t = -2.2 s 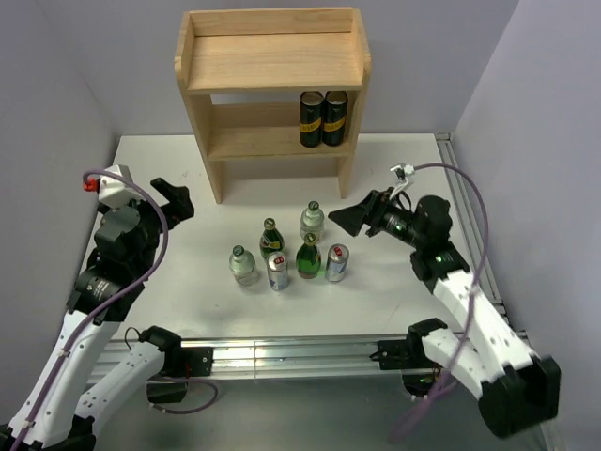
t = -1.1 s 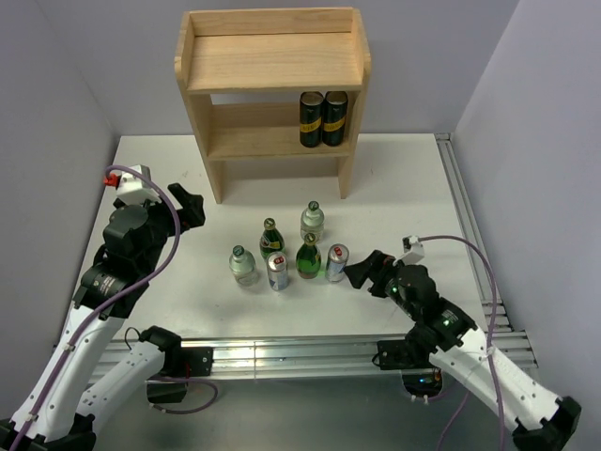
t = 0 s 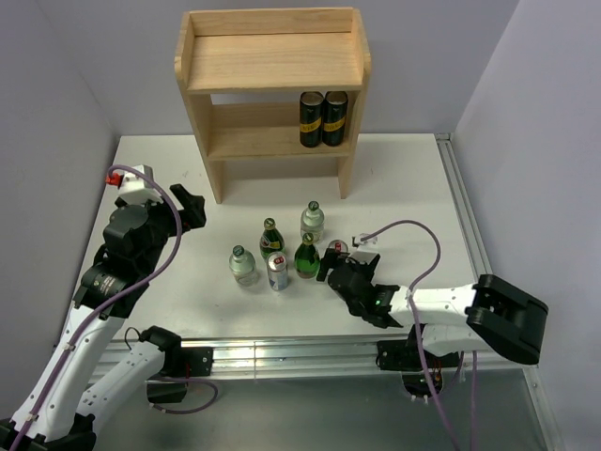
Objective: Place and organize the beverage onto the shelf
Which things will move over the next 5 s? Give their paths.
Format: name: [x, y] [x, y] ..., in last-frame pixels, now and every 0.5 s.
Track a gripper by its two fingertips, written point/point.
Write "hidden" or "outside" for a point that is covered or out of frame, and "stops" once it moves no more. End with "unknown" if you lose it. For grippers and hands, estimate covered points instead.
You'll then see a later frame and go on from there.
silver and blue Red Bull can: [336, 258] [336, 256] [335, 224] [332, 92] [341, 59] [340, 46] [334, 40] stops
robot's right gripper: [322, 259]/[352, 262] [322, 256]/[346, 258] [317, 238]/[337, 238] [303, 96]/[329, 95] [314, 65]/[338, 65] [319, 49]/[343, 50] [314, 45]/[350, 47] [312, 50]/[348, 52] [312, 62]/[348, 63] [315, 88]/[352, 89] [301, 212]/[335, 206]

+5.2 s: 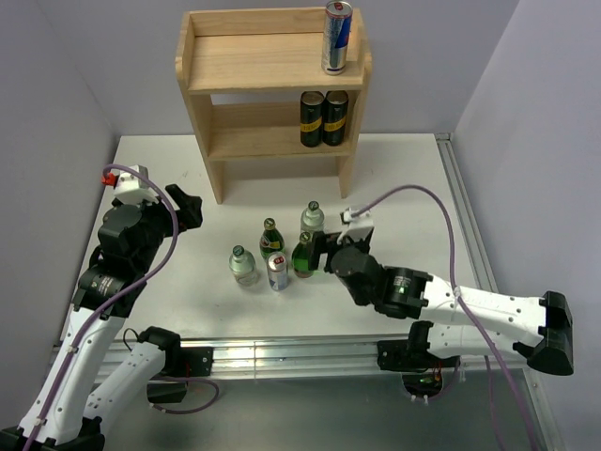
green glass bottle: [304, 256] [304, 256] [303, 256] [302, 256] [305, 251] [310, 250] [303, 217] [274, 158] [231, 140] [228, 133] [226, 127]
robot's left gripper: [164, 205]/[198, 198] [164, 206]/[199, 198] [167, 206]/[202, 199] [169, 206]/[203, 200] [174, 207]/[207, 201] [205, 220]/[238, 216] [212, 234]/[249, 232] [179, 218]/[218, 215] [174, 223]/[214, 222] [167, 222]/[206, 217] [165, 220]/[203, 214]
robot's right gripper: [309, 242]/[341, 238] [301, 276]/[330, 272] [288, 272]/[316, 267] [290, 263]/[318, 259] [294, 256]/[318, 254] [301, 259]/[325, 257] [306, 245]/[333, 243] [259, 177]/[289, 172] [227, 164]/[254, 157] [216, 154]/[243, 148] [221, 148]/[247, 142]

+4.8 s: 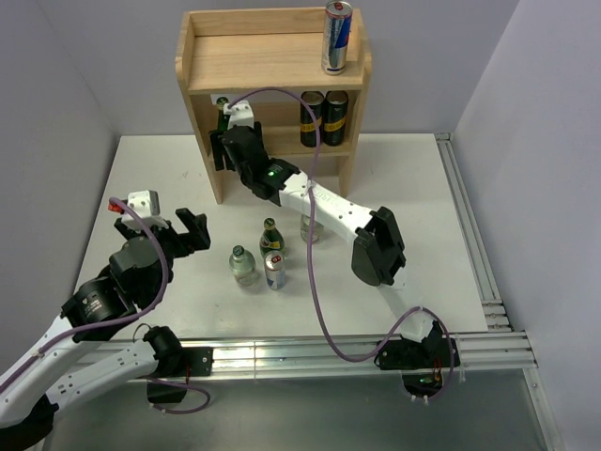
robot's left gripper: [165, 220]/[204, 215] [166, 218]/[204, 212] [166, 216]/[204, 210] [165, 216]/[203, 209] [164, 216]/[202, 209] [162, 215]/[200, 208] [166, 215]/[204, 208] [200, 224]/[235, 223] [220, 258]/[253, 254] [224, 270]/[254, 263] [230, 269]/[260, 264]
robot's right gripper: [220, 150]/[246, 144] [218, 141]/[245, 137] [215, 137]/[241, 132] [214, 135]/[242, 130] [215, 140]/[247, 135] [213, 145]/[246, 138] [223, 162]/[257, 154] [267, 185]/[305, 181] [327, 206]/[362, 208] [342, 216]/[375, 220] [338, 224]/[372, 227]

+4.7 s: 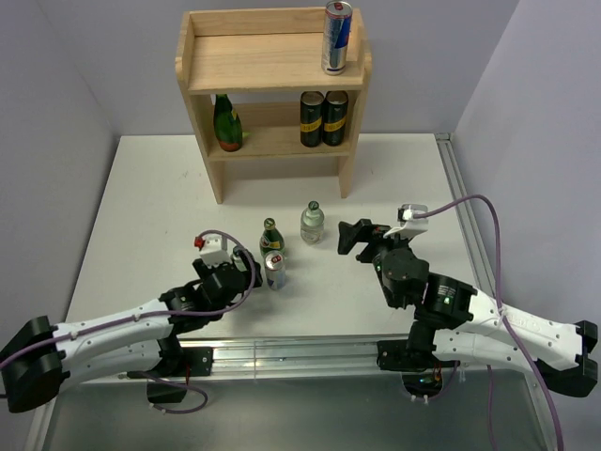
clear glass bottle: [243, 266] [242, 263] [241, 260] [238, 255] [238, 202] [189, 81] [199, 59] [206, 53] [209, 50] [212, 47] [215, 40]
robot's left gripper: [228, 270]/[258, 264] [228, 265]/[257, 258] [225, 264]/[255, 255] [229, 264]/[251, 258] [236, 235]/[262, 231] [193, 100]/[226, 91] [197, 76]/[229, 72] [196, 67]/[226, 62] [191, 58]/[220, 51] [191, 57]/[229, 48] [194, 54]/[231, 45]
robot's right gripper: [341, 222]/[375, 225] [337, 228]/[370, 230] [336, 232]/[369, 234] [337, 235]/[370, 237] [337, 235]/[370, 237] [340, 234]/[373, 237] [343, 241]/[374, 245] [341, 245]/[372, 248] stops

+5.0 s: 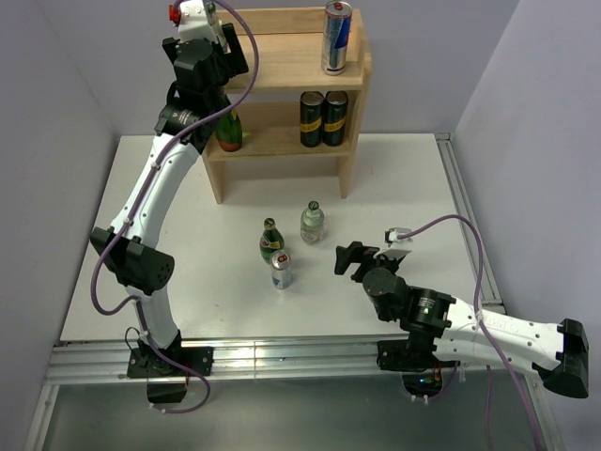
clear glass bottle: [215, 39] [217, 36] [206, 41] [203, 40] stops
silver and blue Red Bull can: [281, 269] [281, 269] [281, 269] [281, 269] [281, 269] [281, 269] [281, 269] [281, 269] [281, 269] [283, 267] [291, 247]
robot's left gripper: [194, 54]/[232, 45] [194, 54]/[231, 44] [187, 59]/[224, 48] [186, 59]/[224, 48] [178, 61]/[217, 49] [140, 114]/[184, 97] [167, 201]/[206, 192] [171, 222]/[208, 215] [173, 224]/[211, 218] stops
robot's right gripper: [338, 247]/[369, 250] [337, 249]/[368, 251] [336, 248]/[368, 251] [336, 248]/[367, 251] [336, 248]/[367, 251] [337, 248]/[368, 251] [312, 260]/[342, 257] [269, 283]/[297, 272] [264, 279]/[293, 271] [268, 269]/[288, 264] [274, 254]/[294, 249]

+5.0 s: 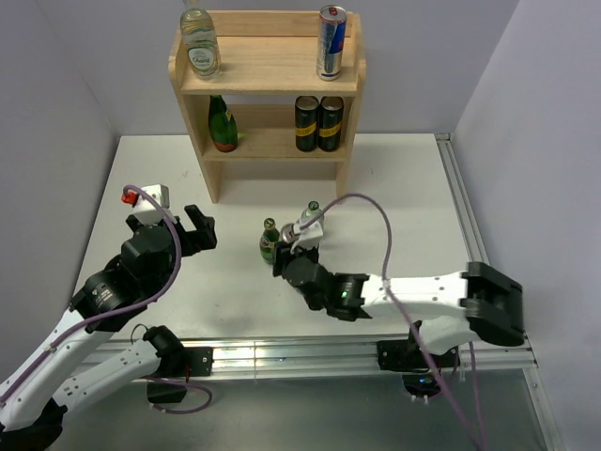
silver and blue Red Bull can: [291, 246] [314, 116] [295, 81] [298, 65] [298, 58] [292, 55] [296, 48] stops
robot's right gripper: [273, 248]/[293, 244] [280, 109]/[307, 109] [270, 81]/[296, 79] [280, 64]/[306, 62] [277, 59]/[303, 58] [276, 56]/[309, 55] [273, 64]/[308, 63] [275, 65]/[310, 64] [287, 75]/[323, 75] [291, 84]/[328, 85] [307, 132]/[342, 135]

